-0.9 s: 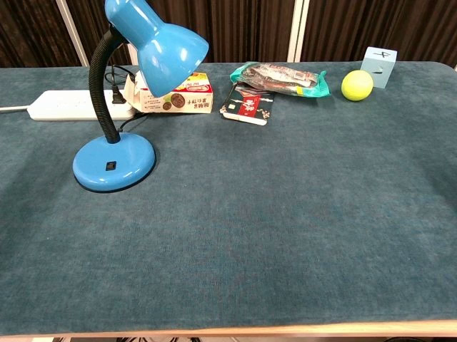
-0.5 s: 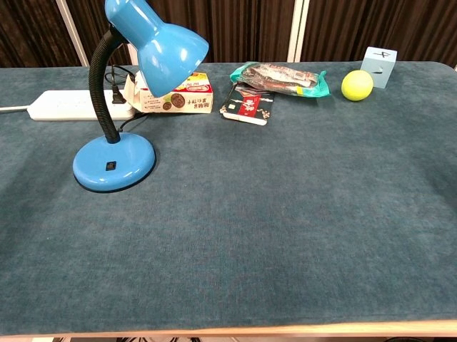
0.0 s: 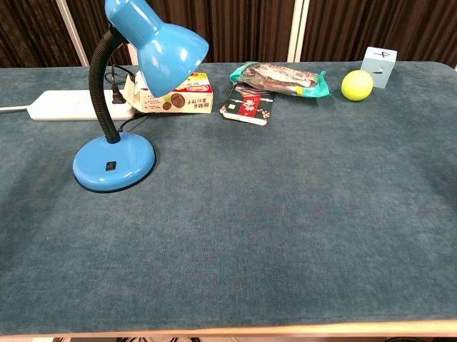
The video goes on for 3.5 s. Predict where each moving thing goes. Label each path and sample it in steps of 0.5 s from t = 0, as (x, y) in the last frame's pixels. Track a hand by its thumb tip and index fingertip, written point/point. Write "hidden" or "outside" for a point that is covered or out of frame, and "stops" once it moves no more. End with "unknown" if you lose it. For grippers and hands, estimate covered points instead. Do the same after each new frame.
left robot hand: outside (0, 196)/(28, 133) (60, 214)/(99, 161) (71, 208)/(108, 157) (79, 214)/(115, 165) (76, 216)/(113, 161) (79, 193)/(110, 135) outside

